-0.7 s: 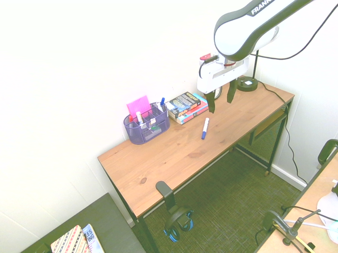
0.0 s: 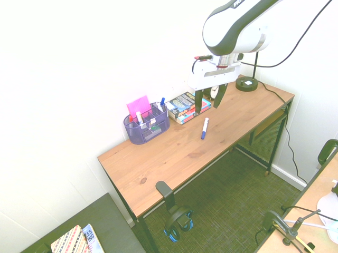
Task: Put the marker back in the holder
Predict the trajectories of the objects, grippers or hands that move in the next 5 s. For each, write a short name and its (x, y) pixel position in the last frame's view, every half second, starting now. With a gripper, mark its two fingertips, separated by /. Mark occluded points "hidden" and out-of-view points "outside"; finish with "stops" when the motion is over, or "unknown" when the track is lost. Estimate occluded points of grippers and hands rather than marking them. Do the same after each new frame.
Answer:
white marker with blue cap: (205, 129) (205, 129) (205, 129) (205, 129) (205, 129) (204, 128) (202, 128) (198, 122) (176, 114) (153, 106) (134, 100)
robot gripper: (198, 114)/(215, 108) (195, 118)/(213, 115) (193, 123)/(211, 122) (193, 127)/(211, 126) (195, 130)/(212, 129) (198, 129)/(207, 128) (200, 128)/(204, 128) (197, 122)/(200, 121) (174, 113)/(179, 112) (151, 105)/(155, 104) (132, 99)/(137, 98)

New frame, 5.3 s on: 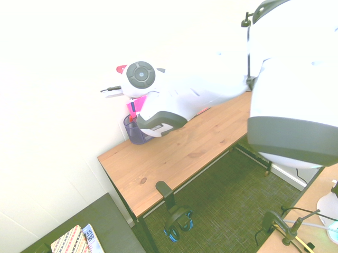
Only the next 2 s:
white marker with blue cap: (132, 101) (127, 108) (127, 113) (127, 116) (128, 119)
robot gripper: (130, 101)/(135, 100) (125, 107)/(130, 106) (124, 113)/(130, 112) (122, 114)/(133, 111) (119, 113)/(138, 109)

